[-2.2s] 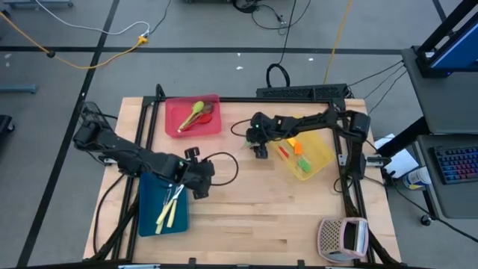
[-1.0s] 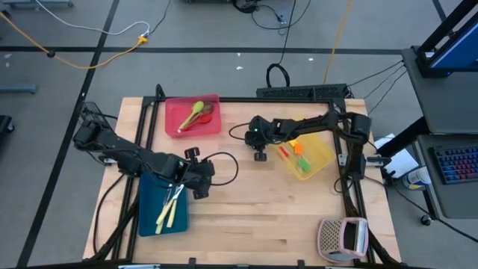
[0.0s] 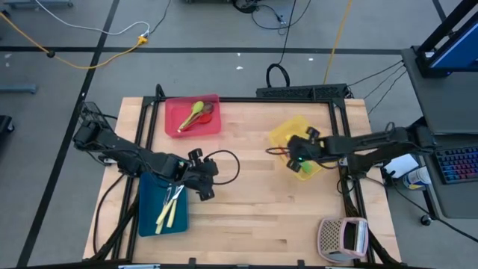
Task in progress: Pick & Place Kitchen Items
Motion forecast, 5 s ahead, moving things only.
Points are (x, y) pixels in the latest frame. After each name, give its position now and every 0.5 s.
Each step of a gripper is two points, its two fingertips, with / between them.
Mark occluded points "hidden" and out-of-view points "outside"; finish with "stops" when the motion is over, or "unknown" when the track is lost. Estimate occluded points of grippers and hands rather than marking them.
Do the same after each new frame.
robot's left gripper: (216, 173)/(216, 173) (218, 172)/(219, 173) (217, 174)/(217, 175) (190, 159)/(190, 160) (176, 156)/(176, 158) (182, 170)/(182, 172) (187, 166)/(187, 168) (191, 163)/(191, 165) (192, 160)/(192, 162) stops
robot's right gripper: (290, 145)/(290, 144) (306, 153)/(307, 152) (302, 146)/(306, 141) (280, 151)/(282, 147) (288, 165)/(288, 163) (293, 162)/(293, 161) (299, 159)/(299, 159) (303, 156)/(303, 156) (300, 160)/(300, 160) stops

